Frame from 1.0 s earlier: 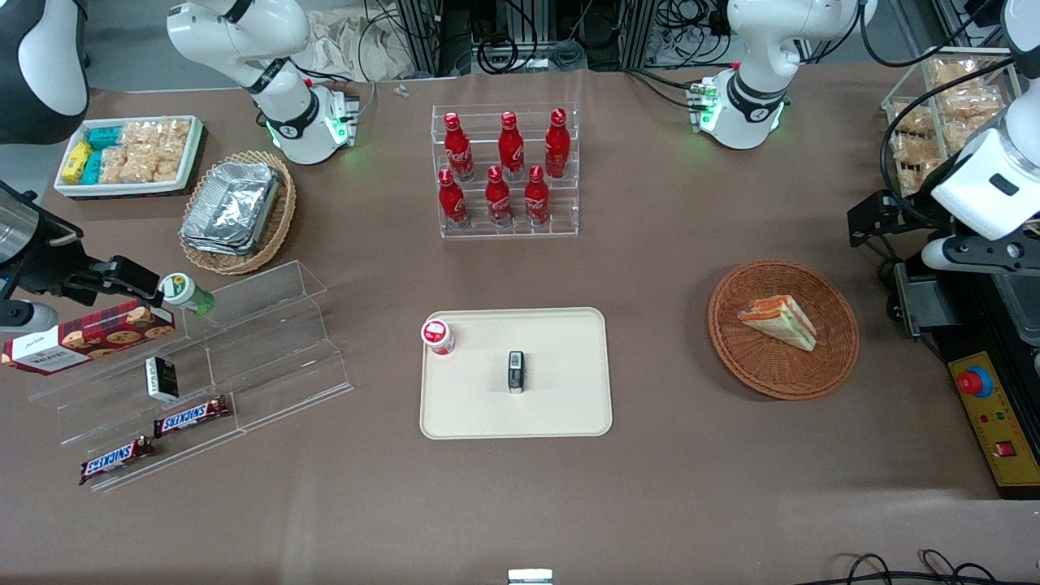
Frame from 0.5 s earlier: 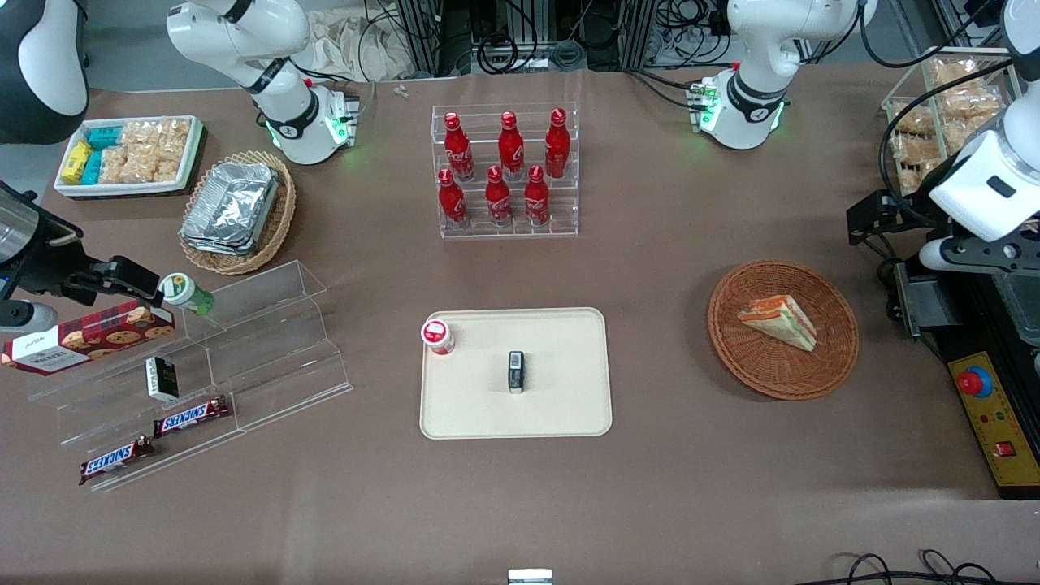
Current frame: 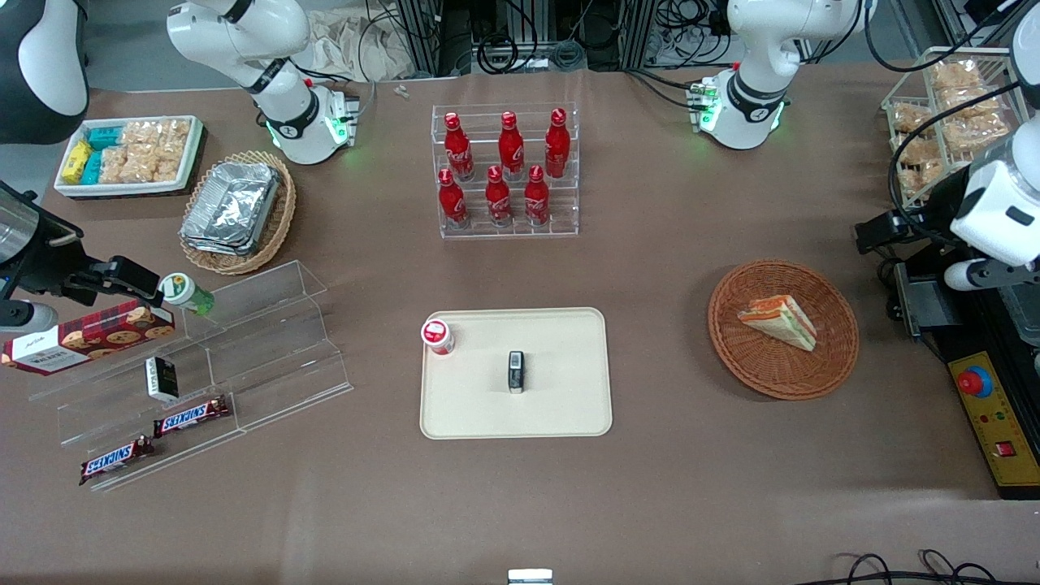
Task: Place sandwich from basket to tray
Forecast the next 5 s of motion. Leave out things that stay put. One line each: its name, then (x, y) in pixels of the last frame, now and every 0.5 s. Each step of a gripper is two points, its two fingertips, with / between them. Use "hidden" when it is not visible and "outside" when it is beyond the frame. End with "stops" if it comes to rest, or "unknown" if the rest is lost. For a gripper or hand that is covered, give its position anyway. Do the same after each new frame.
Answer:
wrapped triangular sandwich: (780, 320) (780, 320) (780, 320) (780, 320) (780, 320) (780, 320) (780, 320) (780, 320) (790, 305) (770, 296) (674, 331)
gripper: (860, 250)/(924, 240) (856, 290)/(901, 256) (828, 310)/(857, 269) (812, 321)/(833, 281) (795, 331)/(813, 292) (784, 335)/(802, 296) (774, 337)/(791, 299) (776, 325)/(782, 312) (790, 306)/(796, 297) (763, 290)/(773, 285) (665, 307)/(676, 306)

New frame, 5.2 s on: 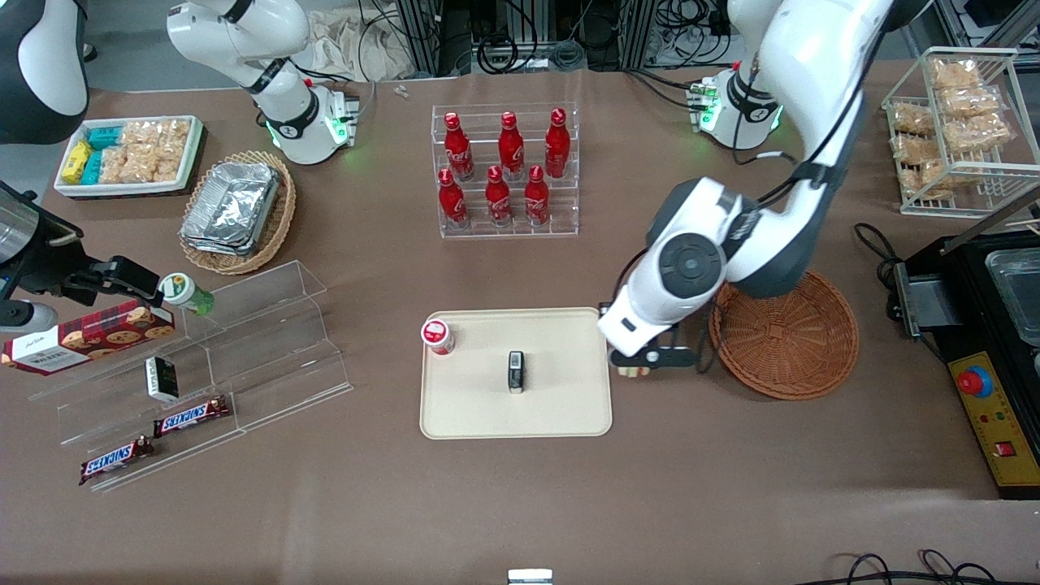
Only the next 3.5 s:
wrapped triangular sandwich: (632, 346) (601, 359) (587, 368) stops
gripper: (625, 322)/(635, 322) (595, 343)/(604, 344) (582, 357)/(593, 358) (570, 363)/(611, 366) (609, 348)/(662, 348) (698, 310)/(758, 313) (827, 270)/(893, 274) (868, 240)/(936, 241)

